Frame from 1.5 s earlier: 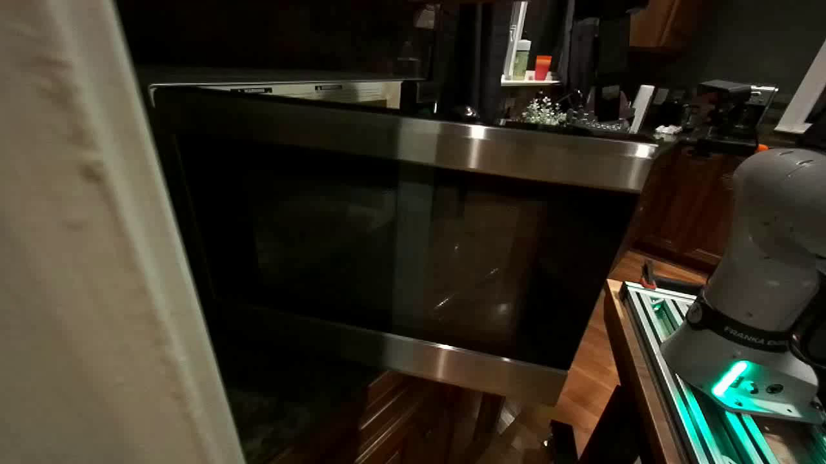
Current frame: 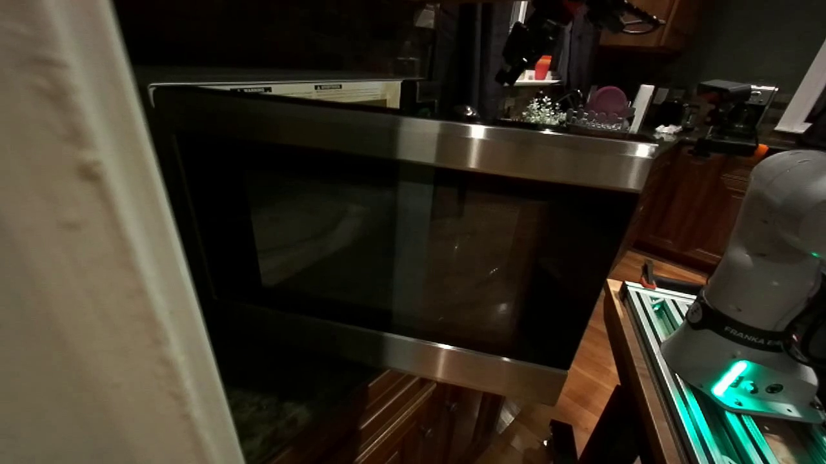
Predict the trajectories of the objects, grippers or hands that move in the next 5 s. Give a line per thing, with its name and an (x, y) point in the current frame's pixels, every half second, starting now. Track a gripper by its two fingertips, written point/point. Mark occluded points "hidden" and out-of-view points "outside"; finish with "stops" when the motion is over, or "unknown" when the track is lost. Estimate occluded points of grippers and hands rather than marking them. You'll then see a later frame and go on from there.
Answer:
black robot gripper: (501, 75)/(514, 80) (483, 74)/(492, 75) (480, 84)/(489, 86) (476, 89)/(485, 90) (474, 89)/(483, 90) (469, 88)/(478, 90) (463, 98)/(473, 100) (459, 105)/(470, 108) (457, 107)/(467, 110) (452, 107)/(462, 109) (443, 108)/(453, 111)

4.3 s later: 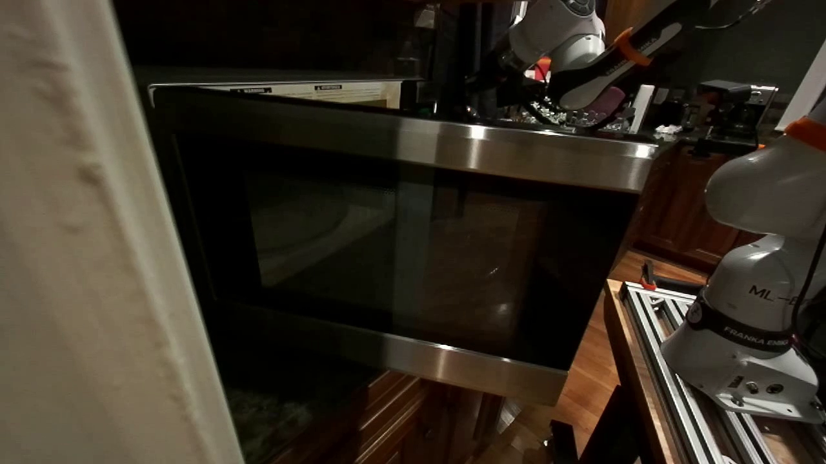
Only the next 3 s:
black robot gripper: (456, 106)/(466, 108) (447, 108)/(457, 110) (439, 109)/(449, 112) (444, 110)/(455, 113) (452, 110)/(463, 113) (459, 110)/(471, 113) (507, 92)/(522, 92)

